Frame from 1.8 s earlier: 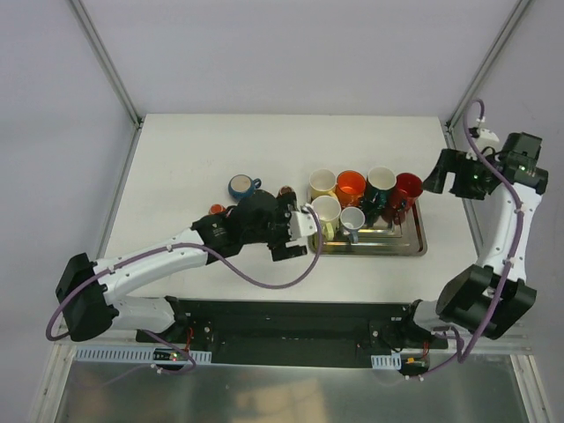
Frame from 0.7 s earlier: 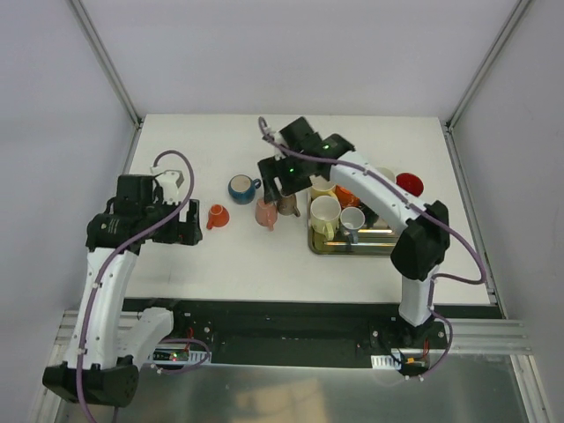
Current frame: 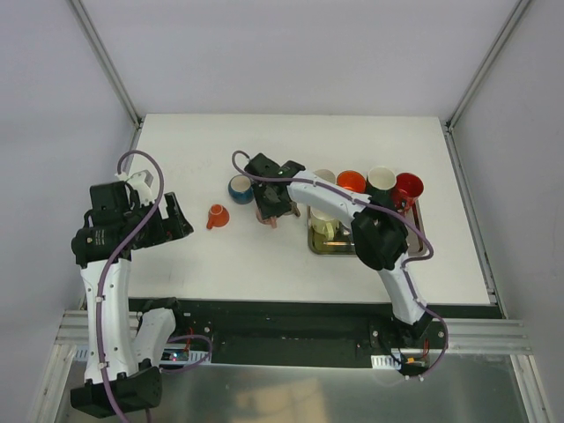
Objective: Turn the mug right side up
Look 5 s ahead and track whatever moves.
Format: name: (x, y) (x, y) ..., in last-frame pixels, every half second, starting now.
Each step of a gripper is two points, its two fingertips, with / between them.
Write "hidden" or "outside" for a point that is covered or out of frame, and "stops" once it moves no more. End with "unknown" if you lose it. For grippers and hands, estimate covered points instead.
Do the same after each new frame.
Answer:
pink mug: (266, 212) (258, 210) (249, 197) (244, 196) (241, 209) (237, 235) (239, 250) (246, 245) (248, 242) (259, 241) (297, 236)
robot's left gripper: (161, 235)/(191, 228) (166, 229)/(193, 222) (182, 203)/(205, 223) (213, 190)/(224, 218) (231, 189)/(231, 191) (226, 224)/(226, 225) (230, 242)/(231, 243) (237, 238)/(237, 238) (242, 233)/(242, 234) (237, 227)/(243, 235) (220, 204)/(240, 217)
robot's right gripper: (268, 218)/(277, 215) (267, 219)/(270, 217) (255, 205)/(257, 206) (252, 212)/(253, 214) (254, 206)/(259, 217) (286, 184)/(306, 184) (312, 235)/(329, 215) (287, 260)/(288, 233) (266, 254)/(266, 234) (262, 243)/(262, 240) (310, 229)/(312, 226)

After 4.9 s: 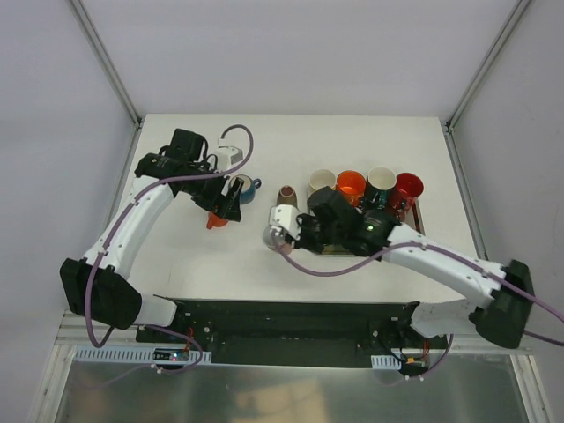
pink mug: (279, 239) (346, 229) (384, 223) (380, 224) (377, 220) (375, 219) (376, 224) stops
robot's right gripper: (293, 242)/(293, 238) (388, 209)/(392, 208) (387, 231)/(391, 231) (382, 231)/(385, 231) (377, 227)/(380, 226) (375, 226)/(380, 225) (373, 234)/(383, 232) (374, 232)/(383, 229) (372, 235)/(384, 232) (374, 238)/(381, 237) (375, 238)/(379, 238)

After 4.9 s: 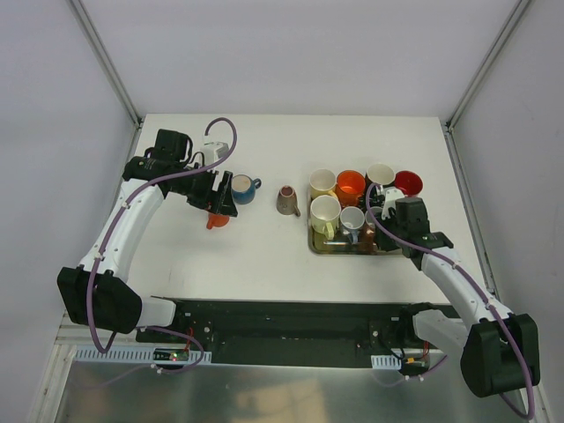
brown mug: (287, 201) (287, 201) (287, 201) (287, 201) (287, 201) (282, 212) (266, 238) (264, 241) stops
robot's left gripper: (218, 205)/(237, 212) (219, 206)/(237, 213) (219, 206)/(238, 213) (229, 177)/(250, 182) (275, 179)/(287, 183) (274, 191)/(285, 194) (251, 223)/(262, 229) (211, 186)/(237, 191) (197, 217)/(224, 217) (179, 229)/(207, 223) (182, 220)/(207, 220)
robot's right gripper: (375, 239)/(379, 238) (375, 239)/(380, 238) (373, 223)/(390, 220) (366, 218)/(388, 214) (368, 219)/(391, 214) (369, 220)/(392, 215) (357, 215)/(378, 210) (309, 236)/(318, 214) (282, 236)/(284, 214) (277, 245)/(276, 229) (273, 238)/(273, 236)

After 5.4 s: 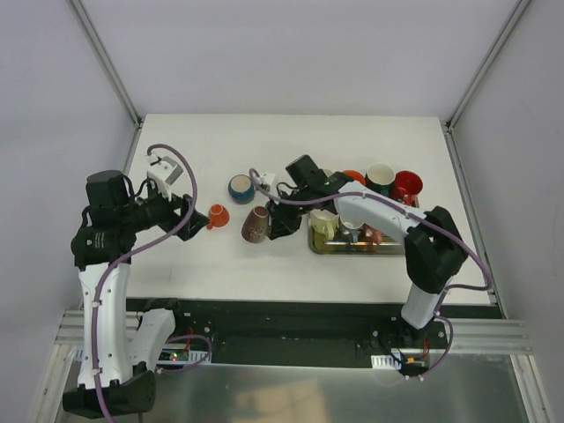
brown mug: (256, 225) (267, 203) (270, 204) (268, 212) (250, 235) (250, 245) (254, 241) (257, 243) (291, 234) (350, 215) (374, 218)
robot's left gripper: (187, 201)/(209, 216) (214, 177)/(224, 210) (260, 193)/(260, 215) (270, 199)/(270, 201) (242, 227)/(243, 229) (244, 233)/(245, 234) (251, 233)/(252, 234) (251, 236)/(252, 236) (228, 207)/(253, 216) (202, 196)/(229, 196) (206, 195)/(231, 194)
robot's right gripper: (271, 236)/(271, 235) (277, 222)/(277, 222) (281, 224)/(280, 224) (284, 222)/(286, 223) (316, 226)/(323, 212) (320, 256)/(321, 237) (284, 252)/(281, 231) (270, 240)/(270, 239) (288, 242)/(288, 240) (357, 218)/(359, 216) (409, 222)/(411, 221)

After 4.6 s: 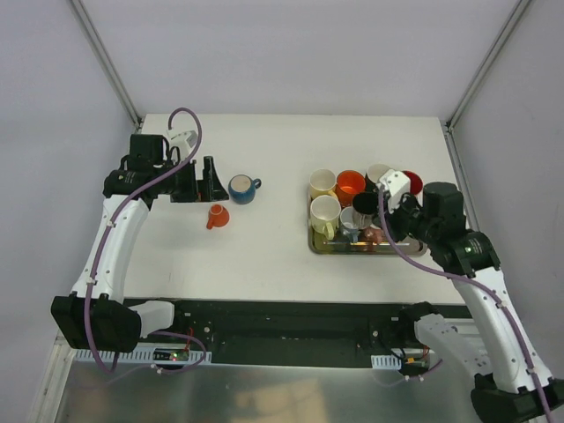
brown mug: (367, 210) (377, 221) (388, 232) (390, 239) (387, 240) stops
robot's left gripper: (202, 196)/(228, 195) (208, 196)/(232, 194) (207, 197)/(230, 195) (199, 198)/(223, 196) (199, 199)/(222, 196) (199, 198)/(222, 196) (200, 198)/(223, 195) (202, 198)/(224, 194) (202, 199)/(225, 195) (202, 199)/(224, 195) (215, 190)/(240, 193)
robot's right gripper: (375, 218)/(377, 217) (413, 225)/(415, 224) (407, 237)/(409, 236) (400, 247)/(402, 245) (397, 246)/(398, 244) (396, 248)/(399, 243) (396, 259)/(402, 248) (400, 249)/(402, 246) (399, 248)/(401, 246) (400, 248)/(409, 239) (385, 229)/(401, 214)

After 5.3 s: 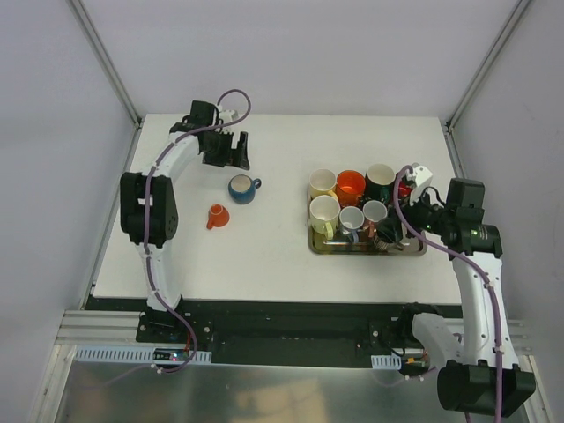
blue mug: (242, 189) (245, 199) (249, 224) (250, 231) (250, 231) (248, 231) (247, 230) (251, 187) (263, 201) (267, 202) (264, 208)
robot's left gripper: (225, 165)/(249, 167) (240, 184)/(259, 187) (249, 211)/(265, 219) (227, 182)/(251, 190) (180, 184)/(211, 190) (159, 201)/(192, 202) (162, 199)/(194, 202) (177, 160)/(201, 191) (242, 178)/(245, 209) (262, 186)/(263, 196) (258, 193)/(258, 196)
robot's right gripper: (377, 224)/(394, 211) (372, 217)/(390, 206) (350, 223)/(363, 210) (316, 237)/(322, 219) (272, 233)/(272, 214) (270, 238)/(268, 224) (264, 234)/(264, 231) (265, 208)/(265, 207) (279, 219)/(279, 219) (283, 219)/(283, 220) (293, 201)/(295, 206)

